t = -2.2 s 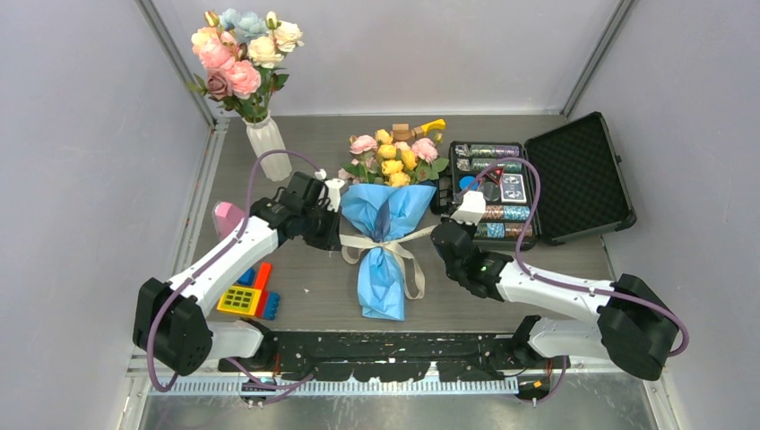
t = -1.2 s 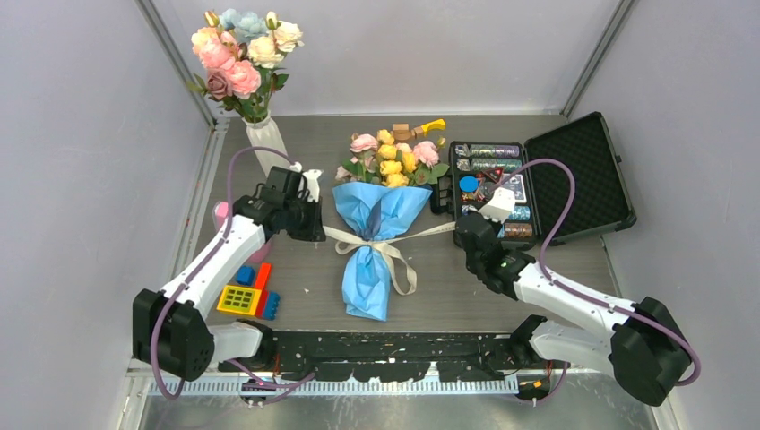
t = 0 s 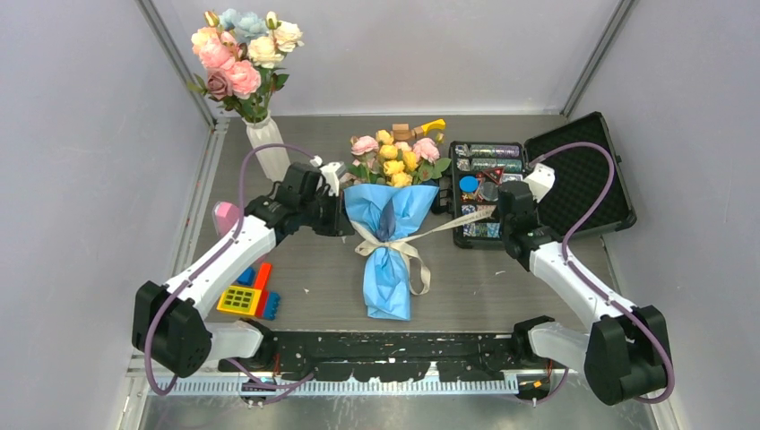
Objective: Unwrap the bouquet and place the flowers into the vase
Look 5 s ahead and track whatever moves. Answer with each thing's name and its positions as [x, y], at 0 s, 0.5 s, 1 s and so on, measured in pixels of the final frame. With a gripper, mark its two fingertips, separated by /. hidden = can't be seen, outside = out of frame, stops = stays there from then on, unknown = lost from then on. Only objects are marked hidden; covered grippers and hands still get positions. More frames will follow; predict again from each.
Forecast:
cream ribbon: [404, 244] [401, 244] [400, 243] [398, 241] [397, 241] [396, 240] [393, 240] [389, 239] [385, 238] stops
robot's left gripper: [352, 231]/[353, 231] [333, 241]/[334, 241] [325, 237]/[325, 237] [309, 228]/[309, 228] [293, 224]/[294, 224] [278, 221]/[278, 221] [257, 213]/[257, 213] [236, 194]/[237, 194] [212, 181]/[213, 181] [194, 180]/[194, 180] [171, 180]/[172, 180]
robot's right gripper: [508, 204]/[508, 204] [511, 208]/[511, 208] [519, 211]/[519, 211] [532, 215]/[532, 215] [539, 215]/[539, 215] [546, 216]/[546, 216] [556, 210]/[556, 210] [567, 203]/[567, 203] [580, 194]/[580, 194] [587, 192]/[587, 192] [597, 188]/[597, 188]

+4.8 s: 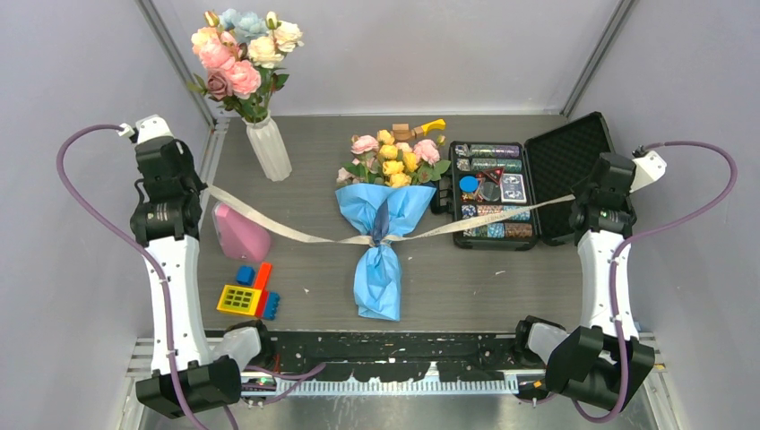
cream ribbon: [382, 239] [380, 241] [381, 246] [381, 246] [381, 246] [381, 247] [381, 247] [381, 248] [383, 248] [384, 250] [386, 254]
robot's left gripper: [180, 179]/[181, 179] [163, 185]/[191, 172] [229, 171]/[269, 168] [335, 230]/[362, 236] [353, 235]/[380, 239] [353, 236]/[380, 239] [359, 238]/[376, 239] [367, 238]/[368, 238] [366, 238]/[367, 238] [367, 238]/[368, 239] [358, 233]/[376, 240]
robot's right gripper: [592, 186]/[592, 186] [595, 188]/[605, 199] [566, 180]/[591, 204] [470, 200]/[489, 208] [410, 244]/[428, 244] [387, 251]/[406, 247] [386, 243]/[401, 240] [393, 240]/[393, 240] [399, 247]/[399, 247] [396, 257]/[396, 257] [393, 266]/[393, 266]

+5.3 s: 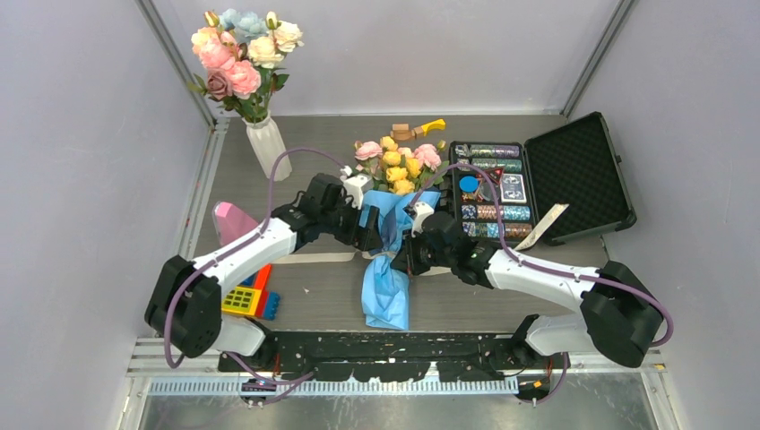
bouquet in blue wrapping paper: [392, 221] [394, 222] [397, 227] [401, 233] [404, 240] [405, 241] [405, 241] [405, 241] [404, 240] stops
cream ribbon: [387, 255] [389, 256] [395, 262] [401, 270] [408, 277] [410, 279] [410, 279] [410, 279] [409, 277] [407, 275] [404, 273]
robot's left gripper: [361, 234]/[382, 244] [373, 241]/[380, 244] [376, 241]/[376, 241] [372, 239]/[374, 240] [374, 250]/[389, 258] [383, 260]/[397, 267] [389, 264]/[393, 266] [389, 262]/[389, 262] [384, 258]/[384, 258] [378, 255]/[379, 255] [373, 253]/[374, 253]
robot's right gripper: [392, 265]/[392, 265] [396, 271]/[396, 271] [398, 277]/[398, 277] [397, 267]/[399, 266] [407, 258]/[425, 254] [405, 273]/[419, 268] [405, 273]/[414, 269] [410, 273]/[410, 273] [412, 272]/[412, 272] [417, 279]/[417, 279] [408, 285]/[419, 281]

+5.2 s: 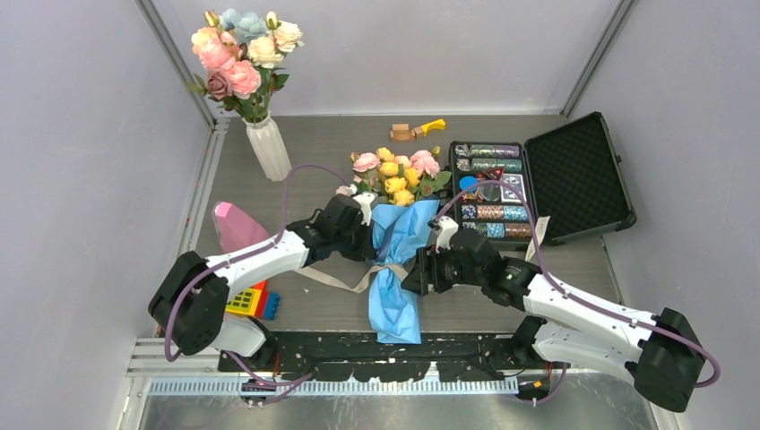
cream ribbon: [403, 272] [401, 272] [390, 263] [390, 263] [391, 264] [391, 265] [394, 262] [399, 259] stops
robot's right gripper: [402, 286]/[418, 279] [404, 288]/[404, 288] [397, 244]/[397, 244] [402, 241]/[418, 232] [391, 265]/[399, 257] [389, 271]/[396, 263] [387, 267]/[394, 259] [392, 258]/[392, 258] [412, 257]/[412, 257] [418, 260]/[422, 258] [401, 257]/[412, 250]

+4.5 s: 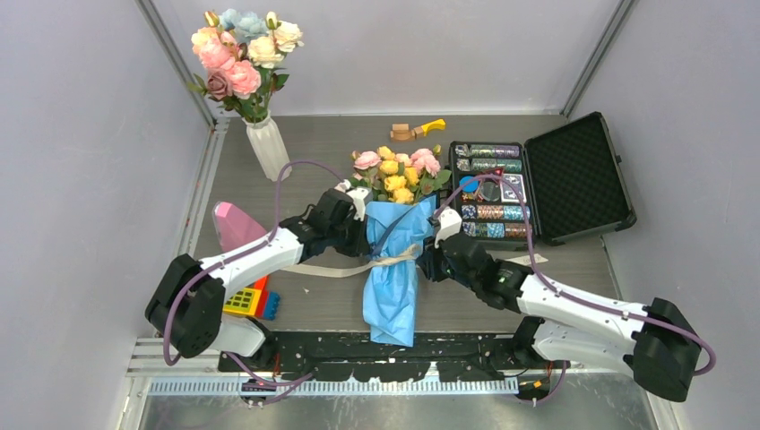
robot's left gripper: [368, 249]/[368, 249] [368, 249]/[368, 249] [368, 250]/[369, 250] [368, 249]/[368, 250] [367, 249]/[368, 249] [352, 237]/[373, 246] [379, 250]/[398, 268] [381, 259]/[397, 276] [389, 261]/[394, 267] stops
robot's right gripper: [417, 260]/[423, 258] [401, 258]/[412, 251] [401, 262]/[413, 254] [413, 253]/[413, 253] [425, 260]/[425, 260] [426, 264]/[426, 264] [422, 262]/[440, 257] [422, 262]/[441, 258] [420, 263]/[438, 259] [417, 264]/[436, 259] [413, 264]/[433, 259]

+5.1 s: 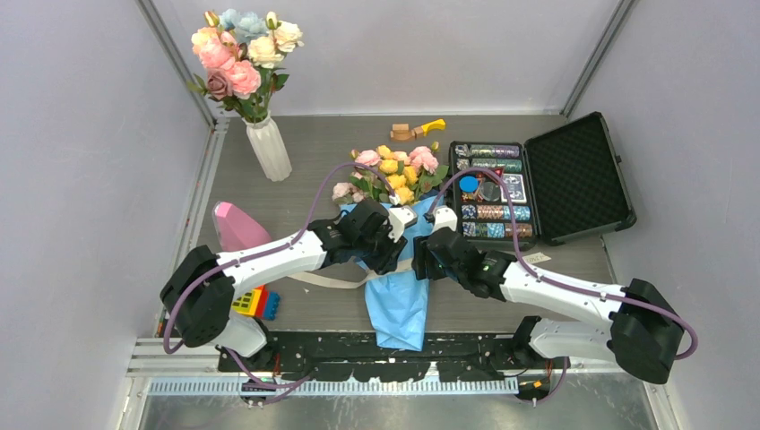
robot's left gripper: [389, 260]/[396, 268] [386, 259]/[397, 271] [382, 262]/[393, 274] [373, 267]/[380, 275] [363, 272]/[364, 273] [343, 269]/[344, 269] [324, 269]/[324, 269] [337, 258]/[355, 265] [376, 278]/[391, 299] [380, 273]/[391, 289] [381, 277]/[385, 282]
robot's right gripper: [413, 264]/[432, 260] [422, 258]/[426, 257] [429, 257]/[429, 257] [438, 256]/[438, 256] [448, 264]/[448, 264] [452, 269]/[452, 269] [458, 270]/[458, 270] [447, 258]/[467, 263] [424, 261]/[446, 262] [417, 261]/[438, 262] [414, 260]/[435, 260]

